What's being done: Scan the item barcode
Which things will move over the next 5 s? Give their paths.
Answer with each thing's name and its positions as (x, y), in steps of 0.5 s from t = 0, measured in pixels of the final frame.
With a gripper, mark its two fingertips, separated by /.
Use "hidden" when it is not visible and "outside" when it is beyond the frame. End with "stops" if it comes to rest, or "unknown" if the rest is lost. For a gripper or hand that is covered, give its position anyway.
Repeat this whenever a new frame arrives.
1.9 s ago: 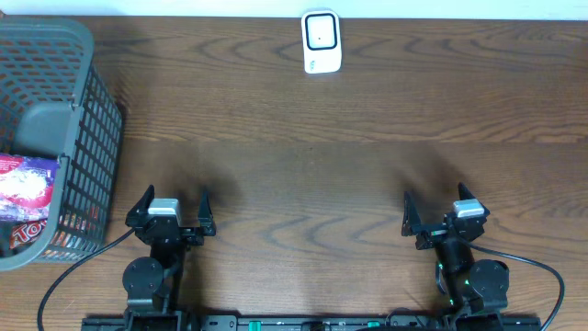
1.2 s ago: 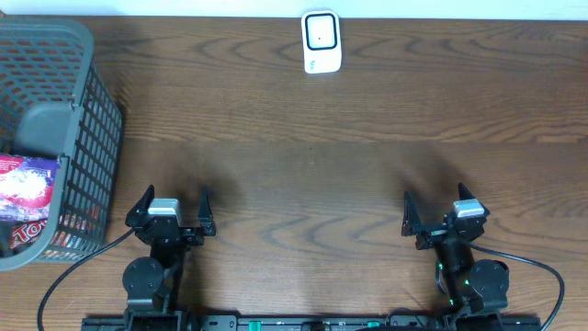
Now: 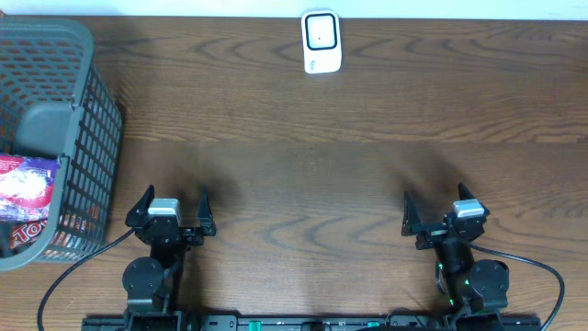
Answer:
red and purple packet: (24, 188) (24, 188) (24, 188) (24, 188) (24, 188) hidden hidden hidden (24, 188) (29, 170) (35, 147)
robot's left gripper: (156, 188)/(205, 189) (156, 188)/(205, 189) (156, 188)/(205, 189) (201, 178)/(244, 211) (169, 126)/(224, 154) (108, 45)/(172, 48) outside outside/(11, 143) outside/(12, 129) (14, 180)/(42, 146) (28, 161)/(29, 160)

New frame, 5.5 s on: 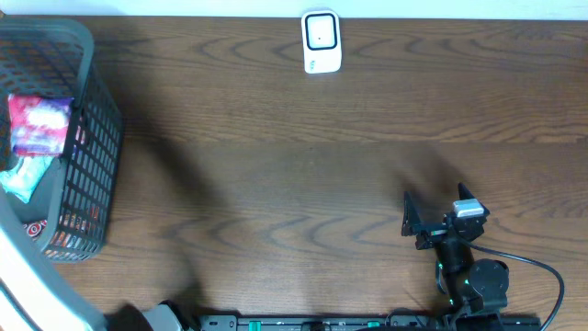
red and purple packet: (40, 125) (40, 127) (40, 127) (40, 126) (28, 94) (42, 49) (186, 47) (299, 101) (307, 142) stops
robot's left gripper: outside outside (12, 146)/(35, 105) (32, 150)/(49, 121) (36, 126)/(38, 123) outside (191, 44)/(195, 42) (298, 104)/(302, 103) (270, 121)/(310, 117) (84, 42)/(133, 16) outside/(26, 113)

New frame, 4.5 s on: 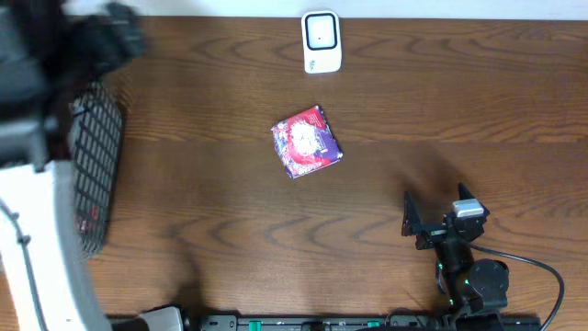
red-brown candy bar: (44, 230) (44, 230) (44, 230) hidden hidden hidden (50, 131) (171, 86) (236, 125) (258, 161) (262, 166)
robot's left gripper: (84, 42)/(133, 16) outside/(26, 113) (41, 211)/(68, 171) (62, 229)/(86, 191) (69, 233)/(82, 210) (84, 208)/(85, 205) (17, 121)/(17, 118) (196, 88)/(198, 88) (266, 143)/(268, 143) (261, 169)/(274, 169) (242, 139)/(279, 140)

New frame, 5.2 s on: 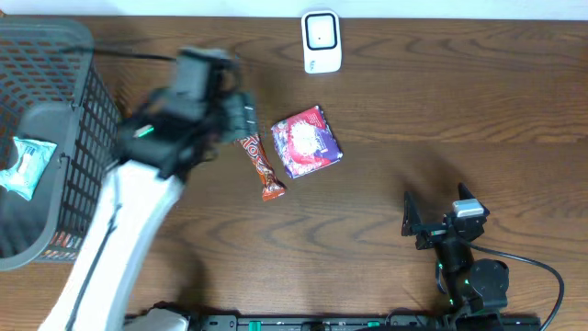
small orange and white packet: (62, 244) hidden hidden (62, 244) hidden hidden hidden hidden (39, 163) (57, 41) (262, 95)
robot's left gripper: (205, 113)/(247, 107) (98, 124)/(141, 101) (54, 93)/(97, 64) outside outside/(19, 171) (42, 226)/(66, 187) (53, 254)/(74, 216) (65, 242)/(66, 239) (34, 161)/(36, 156) (74, 43)/(76, 39) (270, 97)/(275, 96)

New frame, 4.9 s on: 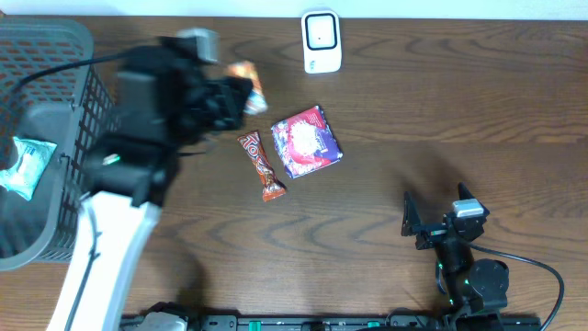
small orange and white packet: (246, 87) (324, 124) (349, 121) (356, 143) stops
robot's left gripper: (248, 87)/(254, 87) (325, 125)/(330, 126) (350, 120)/(357, 120) (342, 128)/(366, 128) (275, 53)/(306, 50) (80, 60)/(114, 40) outside/(10, 56) outside outside outside/(30, 143) (19, 162)/(53, 153)

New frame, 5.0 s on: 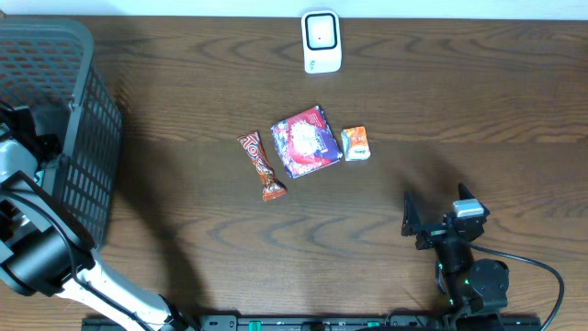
light teal packet: (27, 168) (28, 164) (2, 66) (197, 37) (326, 104) (375, 132) (395, 135) (402, 134) stops
robot's left gripper: (19, 162)/(53, 153) (30, 151)/(34, 150) outside (200, 22)/(204, 21) (347, 98)/(351, 99) (360, 120)/(381, 122) (327, 101)/(358, 101) (235, 137)/(268, 129) (220, 150)/(264, 138) stops

